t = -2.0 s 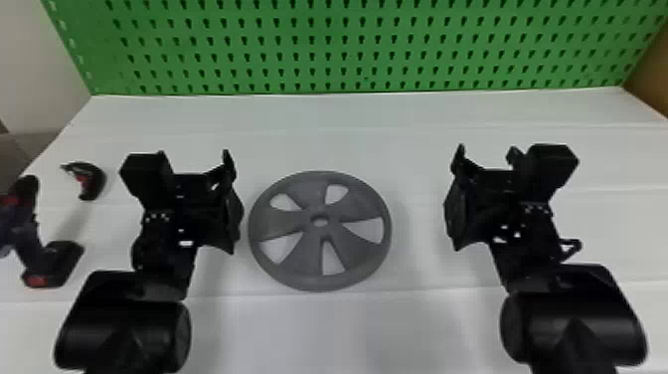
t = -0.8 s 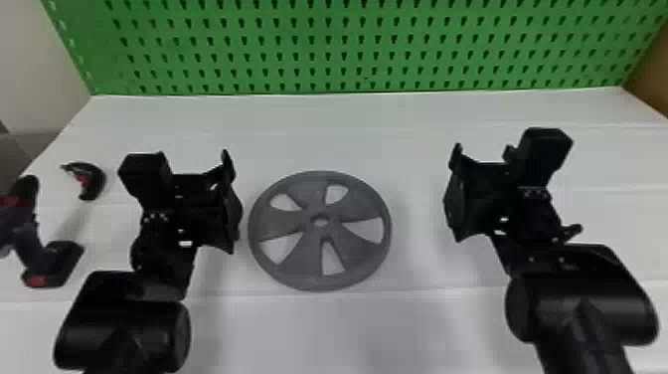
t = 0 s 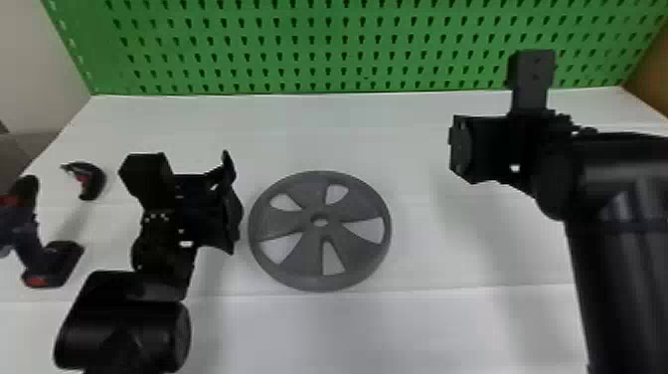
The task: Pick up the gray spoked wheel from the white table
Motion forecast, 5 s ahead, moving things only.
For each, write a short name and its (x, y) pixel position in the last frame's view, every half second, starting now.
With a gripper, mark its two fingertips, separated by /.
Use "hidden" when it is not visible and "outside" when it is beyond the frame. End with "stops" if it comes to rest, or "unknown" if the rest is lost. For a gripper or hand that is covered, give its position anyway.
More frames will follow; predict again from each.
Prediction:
robot's left gripper: (170, 154)/(228, 153) (174, 153)/(232, 153) (178, 152)/(236, 153) (182, 150)/(239, 152) (187, 148)/(245, 152) (190, 145)/(247, 149) stops
robot's right gripper: (455, 133)/(500, 132) (460, 136)/(505, 133) (451, 146)/(492, 148) (452, 163)/(493, 163) (450, 196)/(489, 195) (455, 213)/(495, 211) (455, 218)/(494, 215) (455, 198)/(494, 188) (419, 204)/(458, 198) (391, 208)/(430, 205) (382, 205)/(421, 204)

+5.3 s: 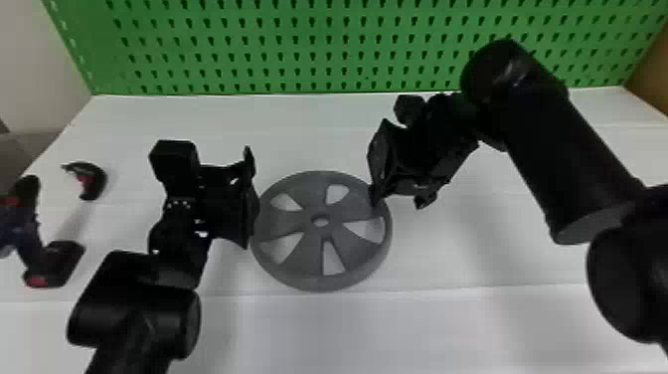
robot's left gripper: (193, 145)/(250, 149) (193, 144)/(250, 148) (192, 143)/(249, 147) (192, 141)/(249, 145) (193, 142)/(250, 146) (195, 140)/(252, 144) stops
robot's right gripper: (375, 208)/(414, 207) (367, 211)/(406, 207) (364, 210)/(403, 207) (373, 216)/(412, 212) (370, 213)/(411, 205) (363, 212)/(404, 208) (365, 220)/(406, 219) (370, 229)/(410, 231) (371, 237)/(411, 239) stops

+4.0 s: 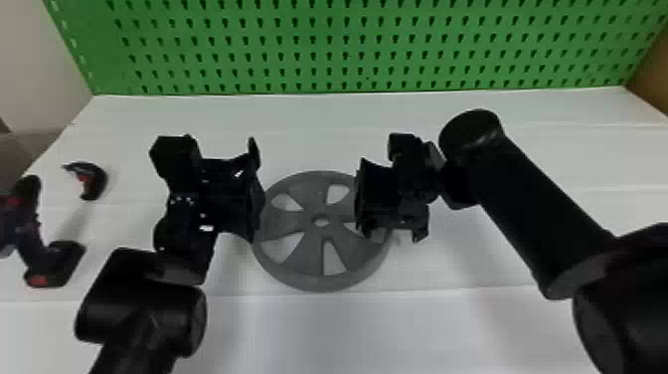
gray spoked wheel: (319, 230) (319, 230) (319, 230) (319, 230) (323, 234) (323, 238) (323, 226) (325, 202) (328, 183) (328, 175) (335, 165)
robot's right gripper: (371, 237)/(411, 239) (372, 239)/(412, 242) (374, 239)/(412, 241) (380, 238)/(405, 239) (391, 241)/(396, 241) (390, 241)/(395, 241) (388, 241)/(394, 241) (389, 208)/(394, 208) (397, 177)/(402, 178) (397, 174)/(402, 175) (405, 166)/(410, 166)

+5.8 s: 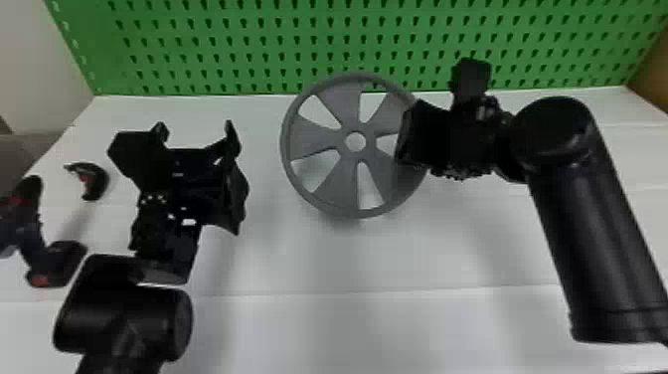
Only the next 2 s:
gray spoked wheel: (355, 144) (375, 125) (393, 113) (397, 117) (400, 122)
robot's left gripper: (171, 124)/(232, 124) (153, 138)/(215, 136) (155, 145)/(215, 144) (157, 149)/(217, 149) (161, 149)/(220, 150)
robot's right gripper: (422, 157)/(427, 159) (442, 137)/(448, 138) (468, 122)/(474, 123) (472, 131)/(479, 131) (475, 133)/(482, 134)

